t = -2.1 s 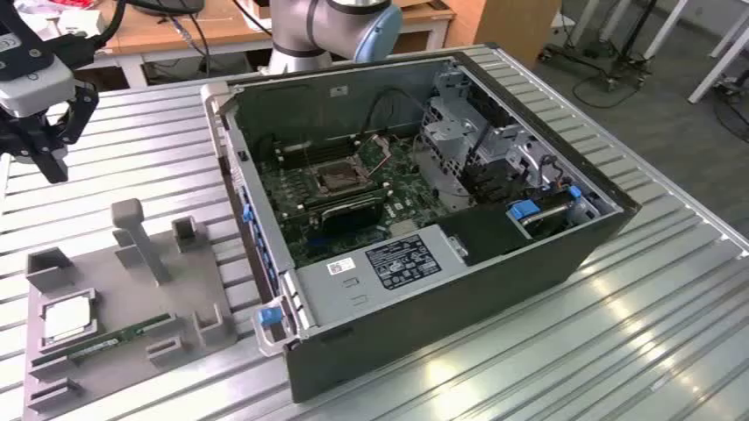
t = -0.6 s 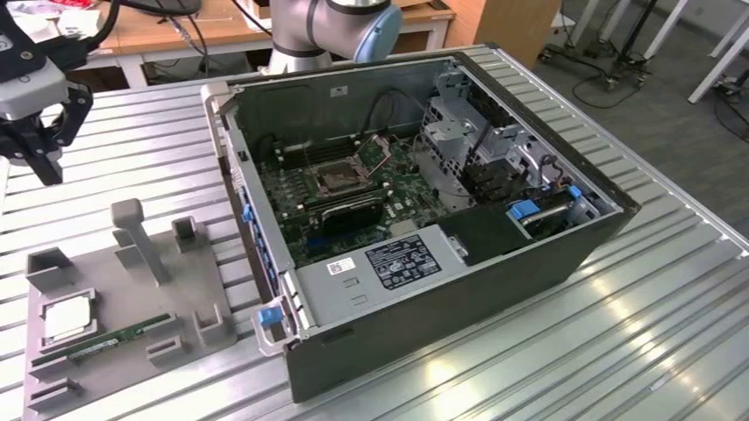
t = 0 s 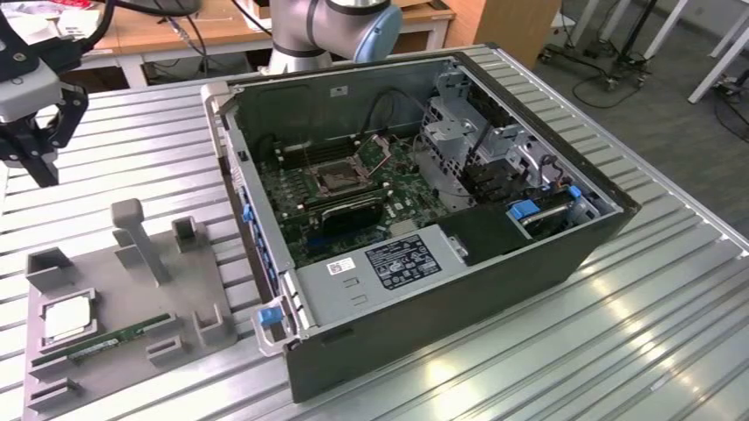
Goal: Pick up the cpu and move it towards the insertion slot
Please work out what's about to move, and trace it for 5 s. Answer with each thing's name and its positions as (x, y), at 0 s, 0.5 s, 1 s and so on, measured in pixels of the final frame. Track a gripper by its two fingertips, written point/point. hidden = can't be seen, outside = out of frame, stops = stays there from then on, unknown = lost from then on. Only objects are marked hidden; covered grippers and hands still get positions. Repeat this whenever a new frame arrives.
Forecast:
gripper: (129, 242)/(129, 242) (126, 243)/(126, 243) (126, 243)/(125, 244) (125, 244)/(124, 245) (124, 245)/(124, 245) (123, 245)/(123, 245) (123, 246)/(122, 246) (122, 249)/(121, 250) (120, 254)/(119, 254) stops

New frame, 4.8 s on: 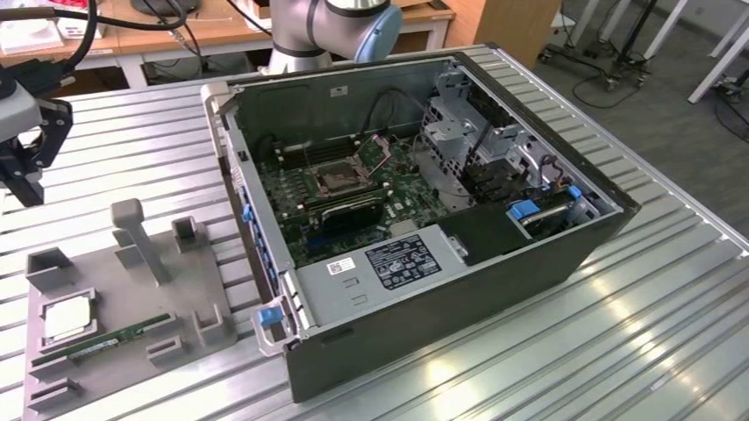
gripper: (118, 260)/(118, 260) (118, 260)/(118, 260) (117, 261)/(116, 261) (116, 263)/(115, 264) (114, 266)/(114, 266) (113, 269)/(112, 269) (110, 272)/(110, 272) (108, 276)/(108, 276) (105, 279)/(105, 280) (102, 283)/(101, 283) (100, 283)/(100, 284)

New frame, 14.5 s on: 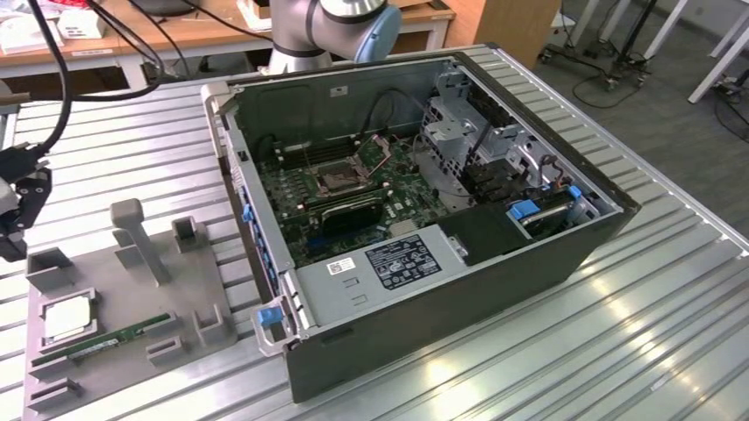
gripper: (98, 307)/(97, 308) (98, 309)/(98, 309) (99, 310)/(98, 310) (99, 313)/(99, 313) (101, 317)/(101, 318) (103, 321)/(102, 321) (103, 322)/(103, 322) (104, 323)/(103, 323) (104, 325)/(104, 325) (106, 329)/(105, 329) (107, 331)/(107, 331)

